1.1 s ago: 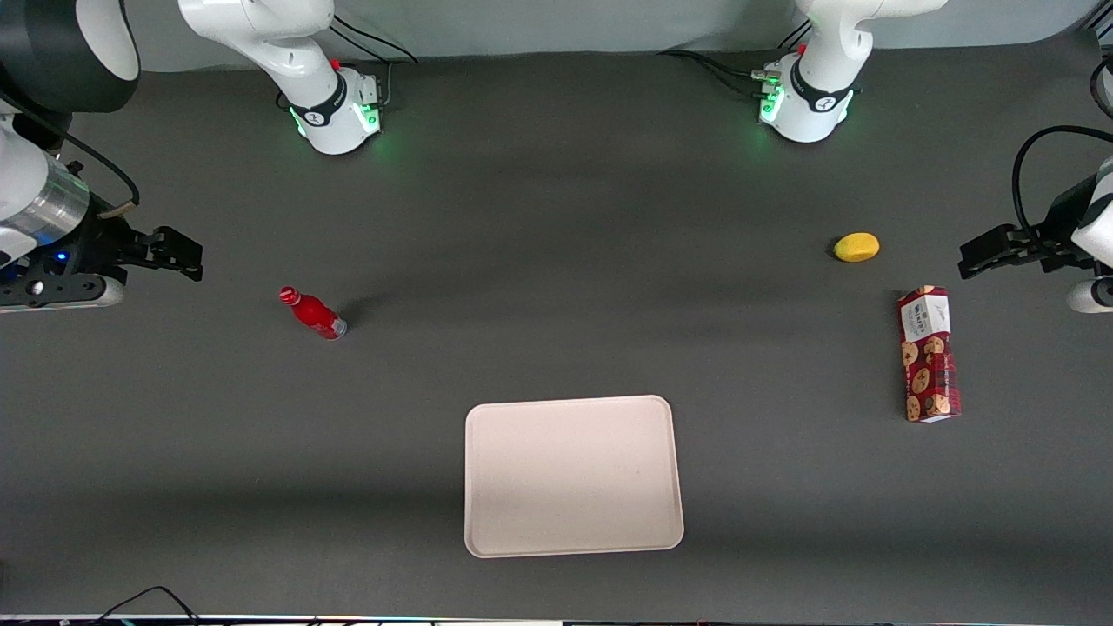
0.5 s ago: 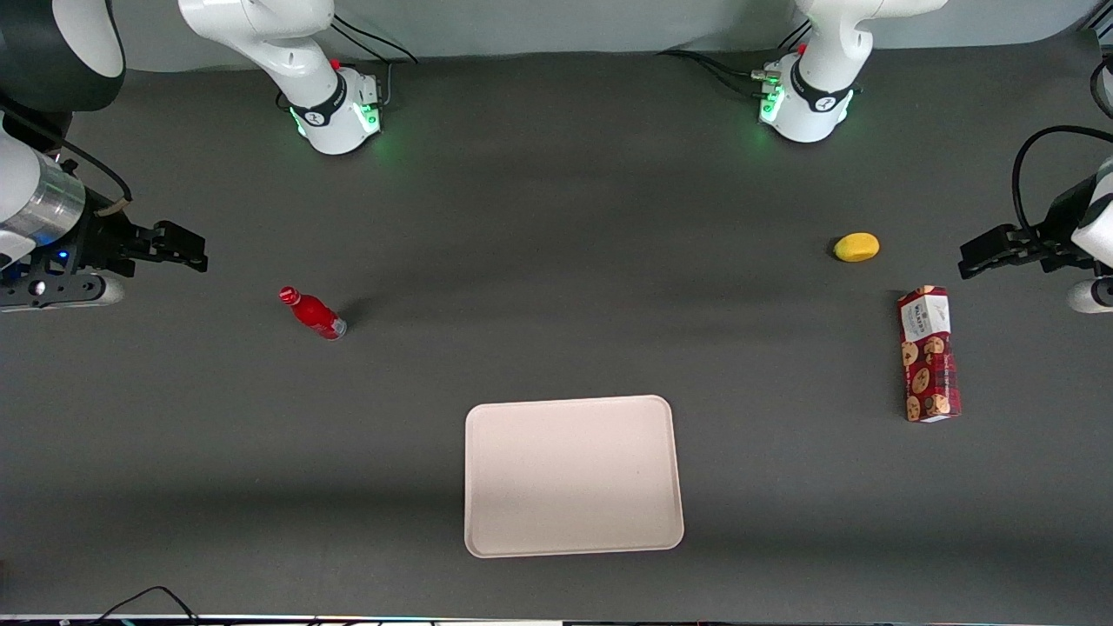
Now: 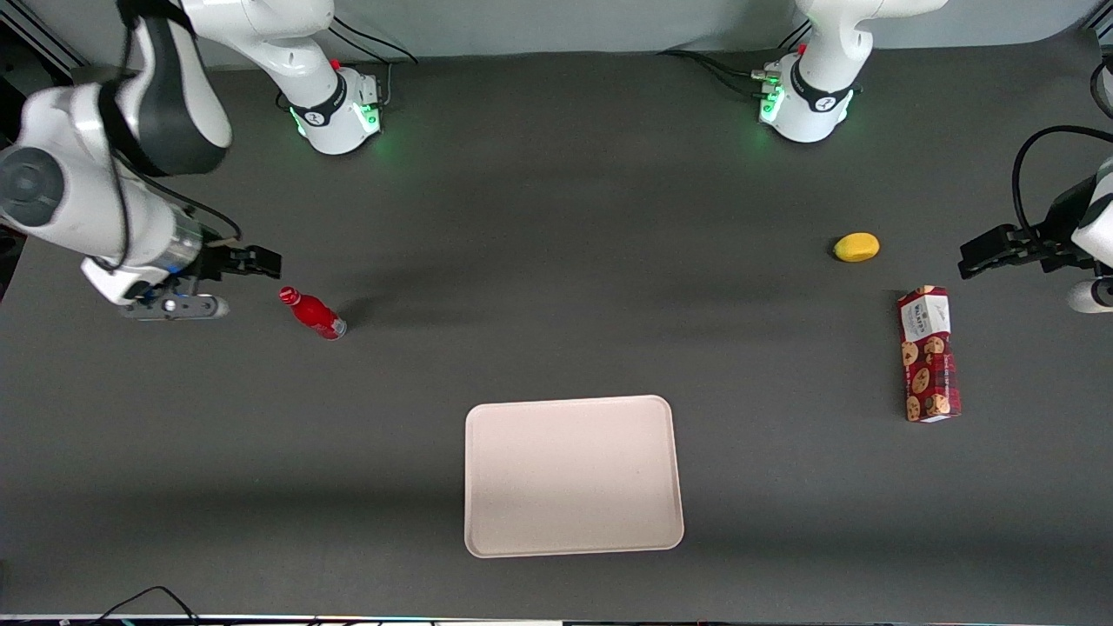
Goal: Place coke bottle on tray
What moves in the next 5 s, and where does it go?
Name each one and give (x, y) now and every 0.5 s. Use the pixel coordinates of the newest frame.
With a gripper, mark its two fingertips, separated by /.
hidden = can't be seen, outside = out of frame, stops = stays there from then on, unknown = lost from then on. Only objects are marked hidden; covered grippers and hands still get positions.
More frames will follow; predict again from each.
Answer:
red coke bottle: (315, 315) (315, 315) (315, 315) (315, 316) (314, 318) (291, 307) (374, 339) (449, 396) (476, 425) (486, 432) (492, 433)
gripper: (222, 274)/(276, 273) (260, 289)/(309, 288) (265, 293)/(308, 292) (280, 298)/(296, 297) (281, 301)/(297, 300) (249, 280)/(270, 278) (331, 318)/(352, 316) (427, 381)/(446, 382) (444, 413)/(462, 415) (451, 416)/(475, 418) (423, 412)/(478, 417)

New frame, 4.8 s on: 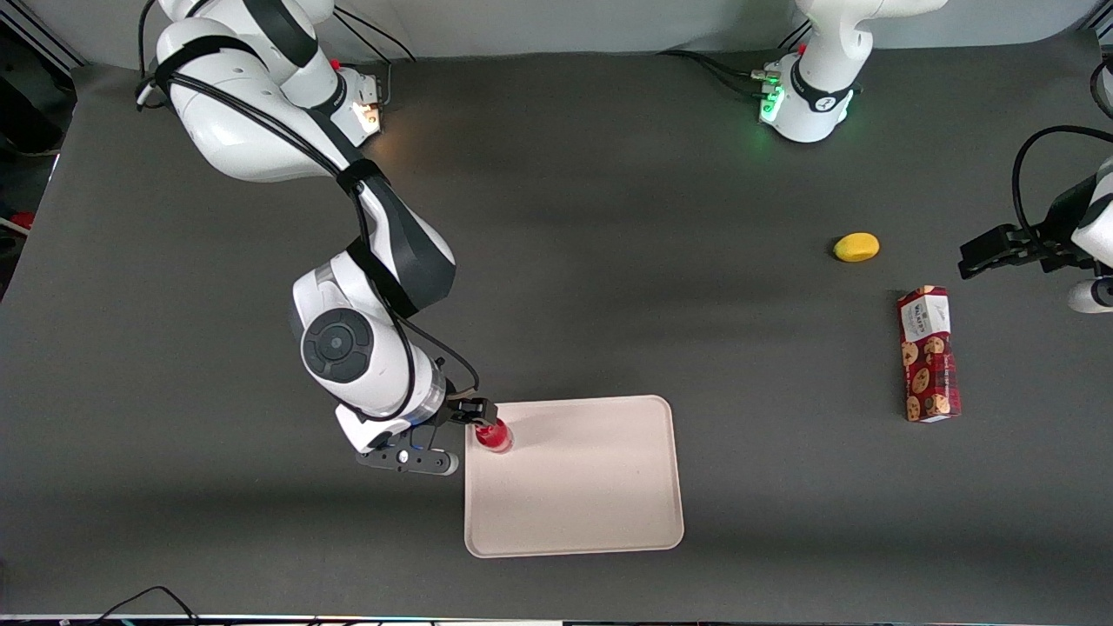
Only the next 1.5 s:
gripper: (435, 417)/(484, 422) (332, 373)/(395, 376) (197, 295)/(266, 298) (173, 277)/(234, 282)

